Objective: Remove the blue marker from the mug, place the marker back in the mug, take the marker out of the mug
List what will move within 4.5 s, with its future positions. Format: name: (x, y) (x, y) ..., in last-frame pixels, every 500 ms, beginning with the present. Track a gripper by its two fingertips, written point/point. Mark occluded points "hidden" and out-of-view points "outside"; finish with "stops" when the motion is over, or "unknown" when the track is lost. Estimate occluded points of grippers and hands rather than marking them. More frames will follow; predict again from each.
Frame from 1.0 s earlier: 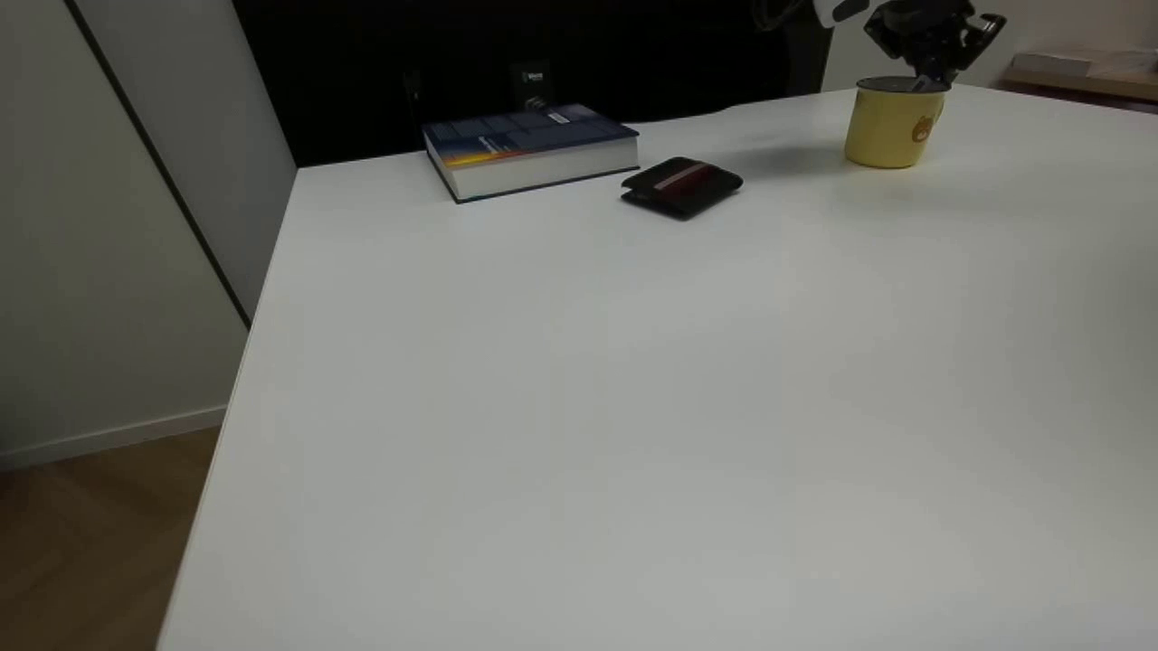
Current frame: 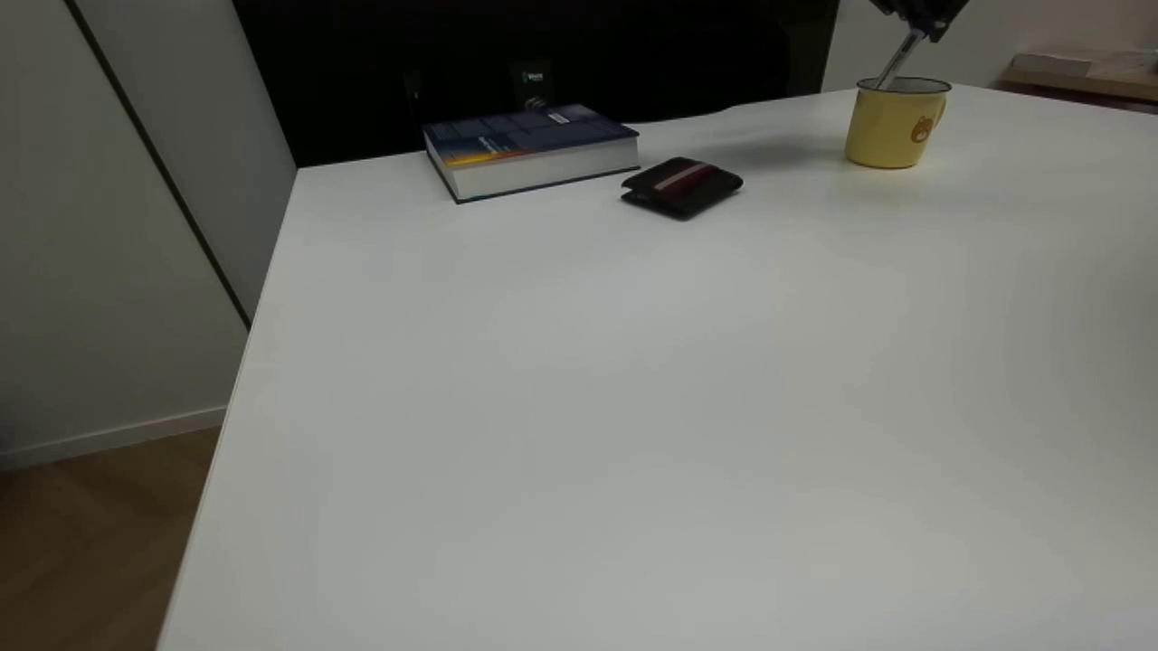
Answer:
white marker with blue cap: (897, 60) (875, 20) (833, 52) (792, 101) (777, 145) (779, 165) stops
gripper: (920, 33)/(934, 35) outside (849, 22)/(862, 25) (810, 85)/(823, 88) (794, 139)/(807, 143) (788, 151)/(817, 158) (768, 136)/(831, 149) (743, 122)/(813, 135) (716, 125)/(799, 125) (752, 129)/(845, 119)

